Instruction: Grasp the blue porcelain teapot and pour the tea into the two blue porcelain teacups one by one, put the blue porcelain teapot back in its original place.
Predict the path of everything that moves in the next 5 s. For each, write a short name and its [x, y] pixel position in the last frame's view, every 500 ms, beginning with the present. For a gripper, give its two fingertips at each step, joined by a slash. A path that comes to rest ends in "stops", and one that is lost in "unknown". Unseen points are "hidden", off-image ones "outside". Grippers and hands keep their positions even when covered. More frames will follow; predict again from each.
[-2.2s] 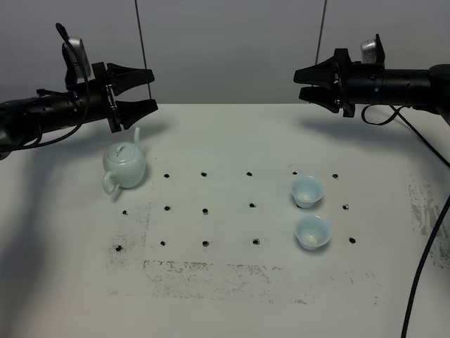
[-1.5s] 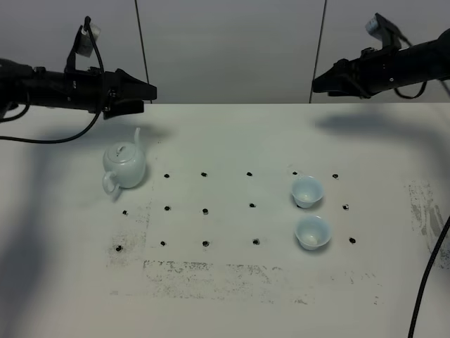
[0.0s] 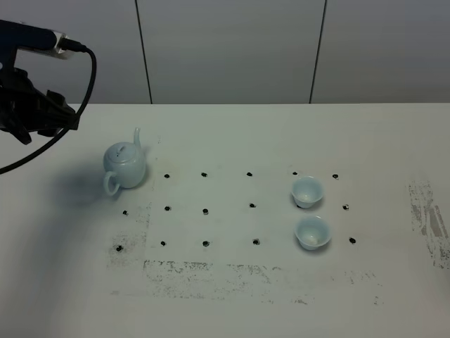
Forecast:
pale blue porcelain teapot: [124, 164] [124, 164] [124, 164] [124, 164] [124, 164] [124, 164] [124, 164] [124, 164] [126, 163] [127, 155] [168, 124]
left gripper: [62, 99]/[75, 121] [87, 121]/[99, 144] [100, 127]/[111, 150] [97, 131]/[110, 155] [91, 136]/[107, 153] [94, 162]/[114, 168] [99, 176]/[122, 182] [103, 181]/[119, 187] [109, 182]/[117, 185] [110, 175]/[116, 178] [146, 136]/[151, 140]

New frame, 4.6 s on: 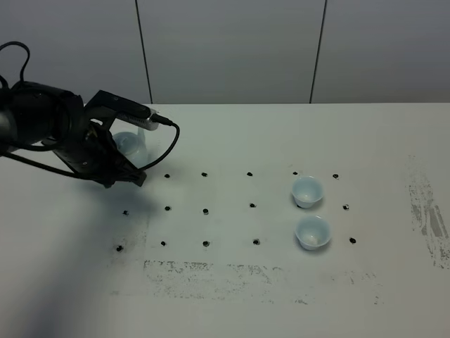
pale blue porcelain teapot: [127, 154] [178, 118] [207, 130] [236, 142] [255, 155] [263, 157] [268, 155] [270, 155] [272, 156] [274, 158] [276, 158]
left gripper: [110, 173]/[116, 176] [154, 128]/[159, 133] [182, 134]/[185, 139] [209, 140]/[211, 145] [227, 145]/[227, 151] [236, 143]/[237, 148] [245, 137]/[246, 143] [250, 134]/[251, 140] [255, 133]/[255, 139] [259, 133]/[260, 139] [262, 133]/[263, 138]

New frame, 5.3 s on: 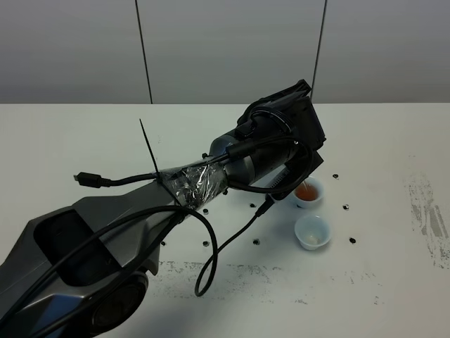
pale blue porcelain teapot: [276, 158] [269, 154] [264, 146] [259, 145] [256, 161] [254, 166] [254, 175] [260, 188] [267, 192] [275, 197] [280, 201]
left gripper: [262, 132]/[263, 138] [250, 133]/[250, 138] [238, 136]/[239, 142] [231, 144]/[233, 149] [229, 163]/[231, 168] [227, 167]/[229, 173] [224, 168]/[226, 174] [231, 173]/[232, 179] [243, 171]/[244, 178] [255, 172]/[256, 178] [263, 174]/[264, 181]

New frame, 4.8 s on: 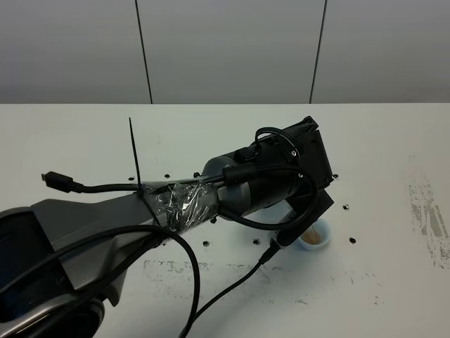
pale blue porcelain teapot: [278, 200] [282, 202] [285, 204] hidden hidden [278, 203] [275, 198] [267, 178] [264, 206] [264, 223] [199, 171]
left gripper: [260, 174]/[261, 180] [267, 175]/[267, 181] [273, 176]/[274, 182] [279, 177]/[280, 184] [278, 179]/[279, 185] [262, 175]/[263, 181] [250, 179]/[250, 186] [236, 174]/[238, 180] [235, 208]/[238, 214] [236, 227]/[239, 232] [177, 184]/[181, 188]

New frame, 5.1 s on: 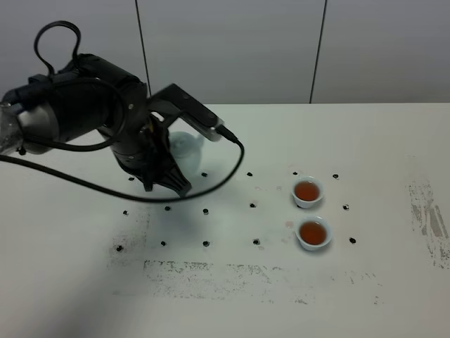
pale blue porcelain teapot: [180, 155] [115, 149] [129, 162] stops
left gripper: [159, 170]/[164, 174] [99, 173]/[106, 175] [112, 182]/[119, 184] [114, 183]/[120, 186] [115, 184]/[122, 187] [67, 169]/[89, 175] [14, 167]/[36, 175] [0, 165]/[0, 173] outside outside outside

